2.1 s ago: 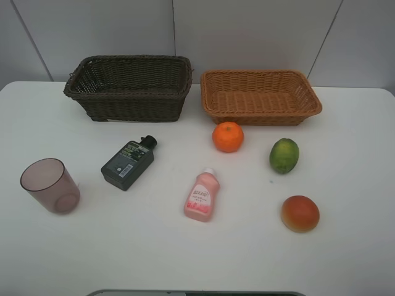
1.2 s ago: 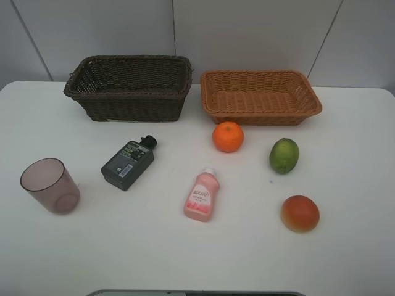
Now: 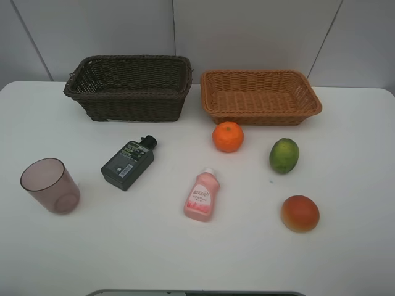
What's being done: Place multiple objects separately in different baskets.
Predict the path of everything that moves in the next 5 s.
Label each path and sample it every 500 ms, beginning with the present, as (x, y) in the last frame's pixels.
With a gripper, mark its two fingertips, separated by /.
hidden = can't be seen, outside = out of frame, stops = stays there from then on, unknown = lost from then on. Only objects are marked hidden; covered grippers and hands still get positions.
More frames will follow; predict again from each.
black gripper: outside outside (301, 169)/(341, 165) (266, 163)/(315, 158) (270, 156)/(318, 156) (273, 150)/(320, 154) (270, 153)/(315, 158) (267, 156)/(310, 162) (266, 159)/(306, 165) (272, 161)/(302, 165) (272, 161)/(302, 165)

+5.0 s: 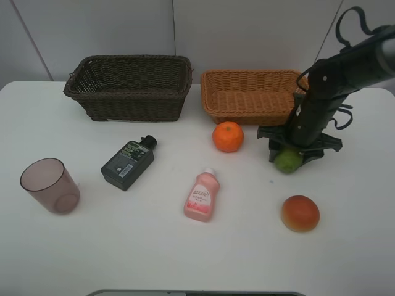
green fruit: (289, 157) (304, 141) (290, 125) (277, 110) (264, 94) (261, 94) (261, 94) (259, 94) hidden hidden hidden
black gripper: (272, 161)/(302, 165) (284, 152)/(317, 150) (273, 134)/(303, 133) (261, 117)/(289, 115) (250, 99)/(275, 97) (243, 96)/(277, 93) (236, 98)/(275, 95) (221, 117)/(264, 115) (212, 132)/(257, 132) (210, 130)/(254, 132) (207, 128)/(251, 132)

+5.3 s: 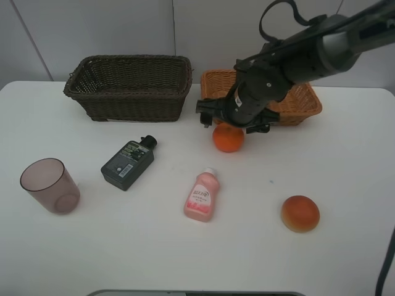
orange: (228, 137) (228, 137) (228, 137) (228, 137) (228, 137) (230, 135) (237, 130) (242, 118) (242, 88) (236, 93) (230, 98)
black gripper: (206, 127)/(249, 133) (207, 138)/(248, 141) (207, 142)/(247, 144) (207, 141)/(245, 142) (211, 141)/(242, 141) (213, 138)/(246, 139) (220, 133)/(254, 133) (222, 126)/(259, 121) (224, 93)/(260, 91) (221, 96)/(257, 93) (217, 99)/(253, 95)

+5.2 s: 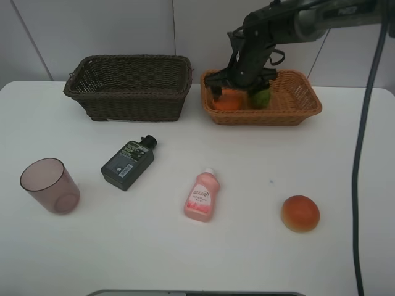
red-orange peach: (300, 213) (300, 213) (300, 213) (300, 213) (300, 213) (300, 213) (301, 214) (306, 217) (308, 218) (307, 213) (300, 181)
black gripper: (216, 101)/(251, 96) (224, 92)/(263, 86) (261, 143)/(306, 134) (281, 186)/(328, 177) (281, 189)/(328, 185) (281, 190)/(327, 192) (281, 206)/(326, 207) (285, 209)/(325, 208) (289, 210)/(324, 208) (289, 205)/(323, 203) (282, 175)/(316, 172)

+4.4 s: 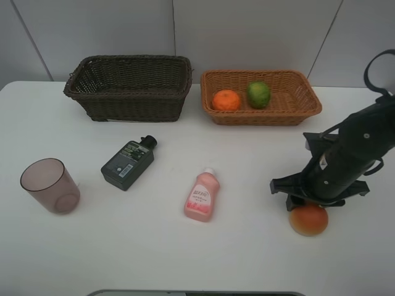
red-orange peach: (309, 218) (303, 192) (288, 133) (285, 92) (279, 83) (281, 99) (288, 101) stops
black gripper: (290, 210)/(324, 208) (284, 186)/(319, 182) (270, 128)/(302, 123) (270, 84)/(298, 83) (267, 75)/(293, 76) (260, 85)/(292, 84) (259, 75)/(297, 76) (237, 108)/(281, 107) (215, 144)/(263, 142) (201, 162)/(249, 164) (189, 179)/(236, 184)

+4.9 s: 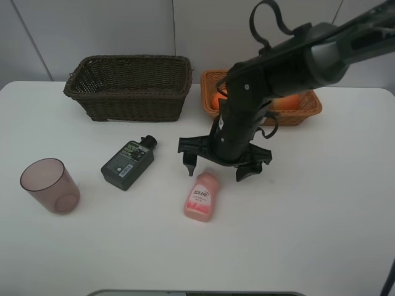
pink bottle: (202, 195) (203, 196) (207, 198) (207, 198) (203, 154) (174, 87) (146, 39) (149, 56) (147, 72) (133, 87) (114, 97)
black gripper: (191, 176)/(238, 181) (187, 187)/(231, 193) (196, 190)/(223, 194) (196, 190)/(223, 194) (188, 149)/(216, 147) (158, 78)/(187, 77) (132, 28)/(160, 31) (139, 56)/(160, 57) (139, 66)/(163, 66) (146, 64)/(174, 63) (189, 61)/(224, 58)

